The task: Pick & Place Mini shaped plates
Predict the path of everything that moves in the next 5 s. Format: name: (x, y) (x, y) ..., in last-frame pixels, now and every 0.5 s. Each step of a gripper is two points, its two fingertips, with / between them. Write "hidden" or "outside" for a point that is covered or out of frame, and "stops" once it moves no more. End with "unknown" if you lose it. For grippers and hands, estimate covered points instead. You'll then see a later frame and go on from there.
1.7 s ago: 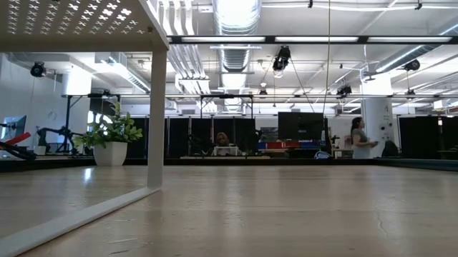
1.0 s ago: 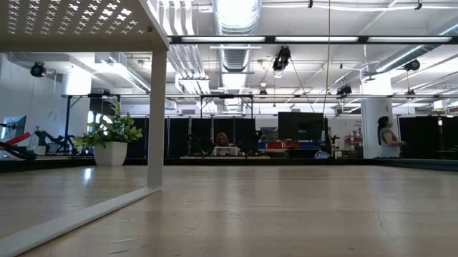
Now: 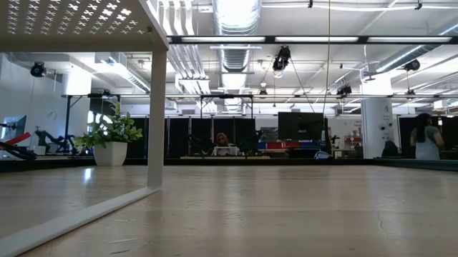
black mini shaped plate: hidden hidden hidden (379, 14) (326, 10) (253, 4) (245, 2) (247, 3) (245, 2) (238, 1) (232, 1)

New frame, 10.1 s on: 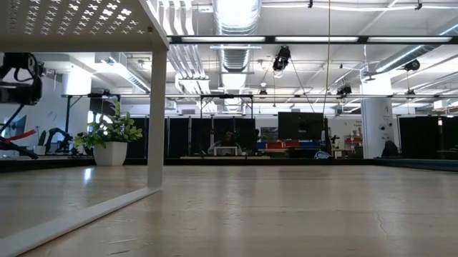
robot's left gripper: outside outside outside outside outside outside outside outside outside (82, 4)/(82, 4) (105, 37)/(105, 37)

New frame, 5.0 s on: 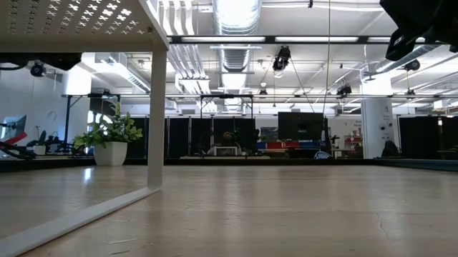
robot's left gripper: (105, 37)/(105, 37) (111, 53)/(111, 53) (111, 56)/(111, 56) (114, 60)/(114, 60) stops
robot's right gripper: outside (371, 27)/(371, 27) (368, 52)/(368, 52) stops

